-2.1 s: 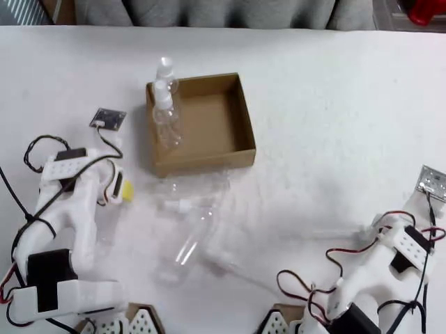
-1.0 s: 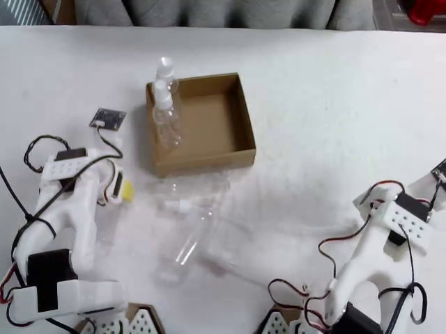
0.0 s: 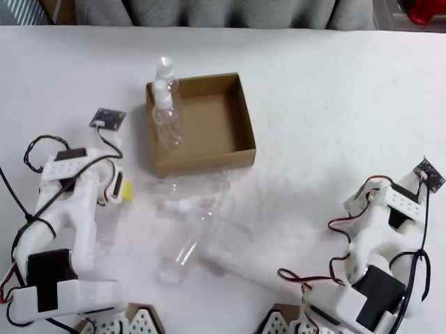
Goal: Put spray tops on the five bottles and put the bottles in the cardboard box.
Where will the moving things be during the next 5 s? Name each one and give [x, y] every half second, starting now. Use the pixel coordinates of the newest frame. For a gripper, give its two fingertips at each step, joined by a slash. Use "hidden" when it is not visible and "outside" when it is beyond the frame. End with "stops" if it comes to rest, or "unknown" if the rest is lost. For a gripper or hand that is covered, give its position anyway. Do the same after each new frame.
clear plastic bottle: [108, 217] [108, 217] [108, 217] [107, 216] [100, 205] [97, 178] [135, 183] [169, 182] [180, 168] stops
white spray top with tube: [350, 228] [359, 198] [341, 145] [320, 152] [344, 175] [389, 167] [399, 151] [397, 124] [317, 75] [216, 69] [205, 77]
left gripper: [99, 192]/[131, 196] [99, 192]/[131, 196] [99, 192]/[131, 196] [98, 191]/[130, 195] [91, 180]/[124, 184] [88, 151]/[123, 153] [127, 157]/[165, 169] [161, 156]/[202, 176] [170, 142]/[210, 159] [169, 141]/[208, 156] [168, 141]/[207, 157]
right gripper: [358, 218]/[376, 231] [365, 189]/[383, 198] [344, 134]/[365, 138] [320, 138]/[346, 138] [334, 162]/[368, 166] [384, 146]/[421, 159] [403, 132]/[435, 146] [403, 106]/[435, 121] [306, 59]/[346, 64] [203, 50]/[236, 41] [192, 60]/[223, 49]

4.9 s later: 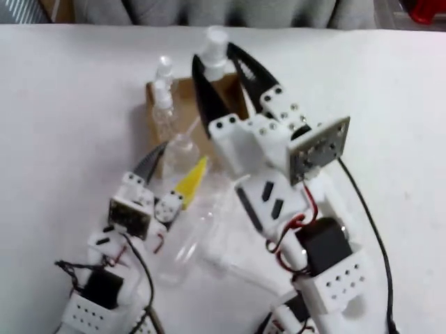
clear plastic bottle: [180, 168] [178, 169] [177, 171] [176, 174] [175, 175] [174, 176] [174, 176] [173, 178] [173, 177] [166, 169] [158, 160]
white spray top with tube: [209, 72] [190, 97] [189, 114] [187, 130] [186, 134] [185, 134] [183, 135] [182, 139] [182, 138] [168, 133] [152, 125]
left gripper: [168, 141]/[207, 156] [169, 141]/[206, 159] [170, 142]/[204, 163] [171, 143]/[203, 166] [171, 144]/[203, 168] [171, 144]/[203, 169] [170, 145]/[204, 169] [171, 147]/[203, 171] [171, 145]/[203, 169] [154, 145]/[192, 156] [138, 142]/[179, 142]
right gripper: [196, 54]/[229, 43] [174, 82]/[203, 70] [174, 103]/[200, 92] [174, 124]/[198, 113] [172, 118]/[190, 109] [168, 104]/[180, 98] [175, 92]/[183, 90] [172, 106]/[180, 103] [173, 110]/[181, 108] [187, 139]/[194, 136] [190, 167]/[197, 164]

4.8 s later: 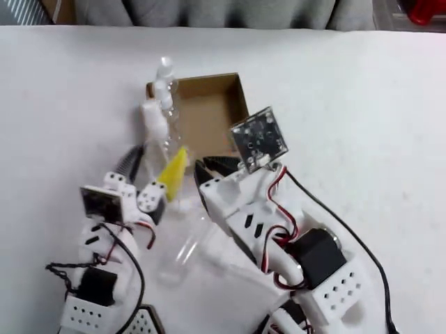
clear plastic bottle: [160, 163] [154, 155] [147, 147] [142, 142] [146, 150] [150, 158] [154, 163] [158, 151] [159, 138] [156, 127] [158, 130]
white spray top with tube: [157, 129] [144, 119] [131, 110] [122, 104] [123, 118] [125, 132] [127, 141] [130, 135] [131, 128] [130, 115] [140, 107]
left gripper: [142, 145]/[184, 146] [133, 137]/[173, 135] [124, 129]/[161, 124] [117, 125]/[153, 118] [118, 135]/[156, 129] [120, 145]/[160, 140] [122, 152]/[163, 147] [123, 141]/[166, 137] [119, 133]/[165, 129] [119, 120]/[165, 116] [132, 112]/[172, 112]
right gripper: [197, 160]/[204, 157] [180, 177]/[186, 174] [163, 194]/[168, 191] [150, 207]/[155, 203] [154, 203]/[159, 199] [158, 199]/[163, 196] [168, 190]/[173, 188] [205, 171]/[210, 169] [244, 177]/[249, 174] [252, 181]/[256, 179] [252, 181]/[256, 179]

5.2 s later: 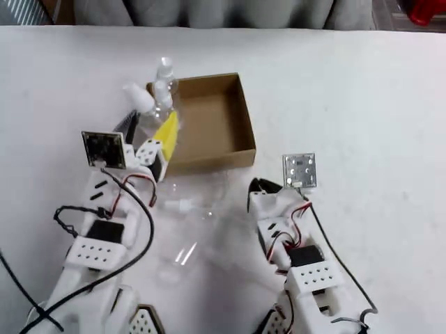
clear plastic bottle: [159, 131] [162, 135] [163, 139] [165, 143] [166, 145] [167, 146] stops
white spray top with tube: [144, 104] [148, 108] [151, 113] [153, 120] [154, 124] [154, 126] [154, 126] [156, 126] [163, 125] stops
left gripper: [137, 109]/[175, 111] [142, 115]/[178, 115] [145, 122]/[180, 122] [147, 129]/[180, 129] [148, 134]/[181, 133] [148, 136]/[181, 135] [148, 136]/[181, 135] [149, 136]/[185, 137] [151, 140]/[199, 146] [148, 143]/[197, 150] [145, 146]/[195, 153]

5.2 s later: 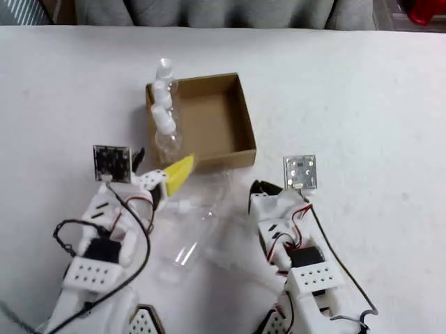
left gripper: [144, 148]/[194, 154] [133, 170]/[184, 176] [111, 191]/[161, 190] [97, 200]/[139, 195] [94, 204]/[123, 200] [93, 207]/[113, 205] [98, 214]/[110, 214] [95, 223]/[110, 224] [124, 224]/[148, 238] [157, 223]/[190, 249] [170, 219]/[206, 247]
right gripper: [253, 183]/[258, 181] [253, 183]/[258, 181] [253, 183]/[258, 181] [252, 188]/[257, 186] [251, 196]/[256, 193] [308, 213]/[314, 213] [325, 222]/[331, 222] stops

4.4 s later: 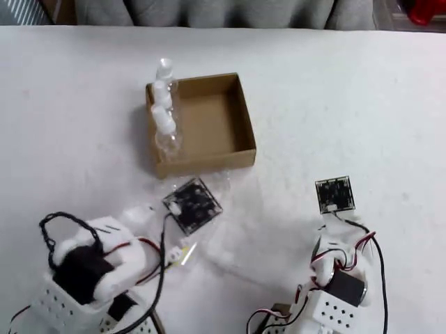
left gripper: [155, 224]/[187, 249] [168, 219]/[203, 247] [180, 215]/[219, 245] [188, 212]/[228, 244] [176, 213]/[213, 242] [117, 218]/[141, 226] [104, 227]/[123, 229] [109, 228]/[127, 231] [105, 222]/[122, 222] [105, 219]/[120, 217] [105, 219]/[120, 217]
right gripper: [326, 223]/[332, 223] [326, 223]/[332, 223] [326, 223]/[332, 223] [326, 223]/[332, 223] [326, 223]/[332, 223] [326, 223]/[332, 223] [325, 222]/[331, 222] [310, 208]/[328, 204] [263, 207]/[288, 194] [218, 236]/[237, 212] [211, 262]/[219, 235]

